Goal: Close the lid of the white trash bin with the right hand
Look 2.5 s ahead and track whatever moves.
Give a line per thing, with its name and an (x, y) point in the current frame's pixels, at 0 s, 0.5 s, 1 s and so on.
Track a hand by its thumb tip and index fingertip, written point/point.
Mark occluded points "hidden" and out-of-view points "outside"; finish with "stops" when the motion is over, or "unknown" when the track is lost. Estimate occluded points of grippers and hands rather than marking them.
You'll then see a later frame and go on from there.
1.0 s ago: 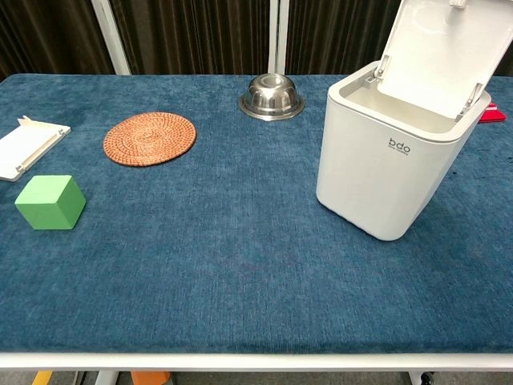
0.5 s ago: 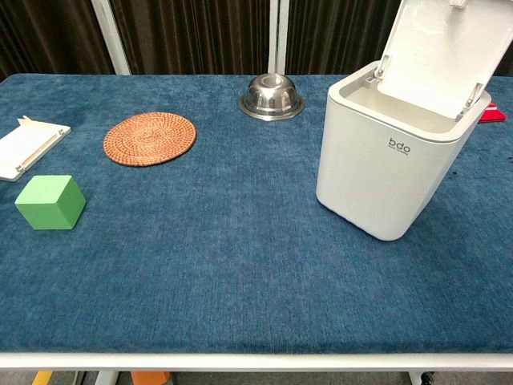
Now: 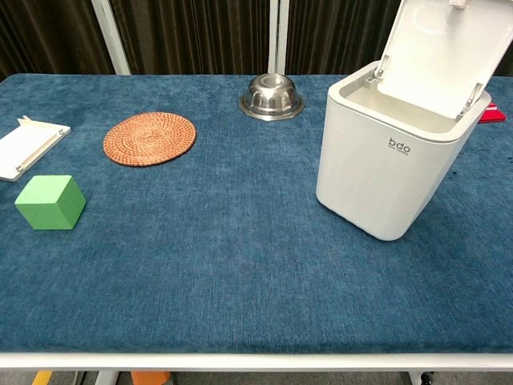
white trash bin lid: (443, 50) (443, 49) (439, 48) (416, 76) (398, 99) (400, 98)
right robot hand: outside outside outside (511, 163)/(415, 66) (510, 191)/(398, 101) (507, 197)/(398, 110)

